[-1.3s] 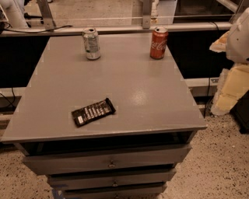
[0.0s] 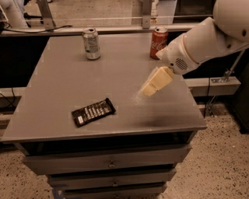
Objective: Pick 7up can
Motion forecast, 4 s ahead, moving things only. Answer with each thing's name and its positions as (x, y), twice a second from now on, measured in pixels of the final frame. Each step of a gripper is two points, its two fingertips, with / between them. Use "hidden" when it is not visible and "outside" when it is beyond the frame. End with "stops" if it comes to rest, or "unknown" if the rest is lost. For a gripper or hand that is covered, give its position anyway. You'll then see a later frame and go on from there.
robot gripper: (142, 94)/(157, 54) (126, 88)/(146, 53) (110, 81)/(135, 51) (98, 76)/(126, 50) (94, 70)/(120, 46) (86, 62)/(111, 40) (79, 58)/(102, 38) (77, 54)/(92, 39) (81, 51)/(86, 42)

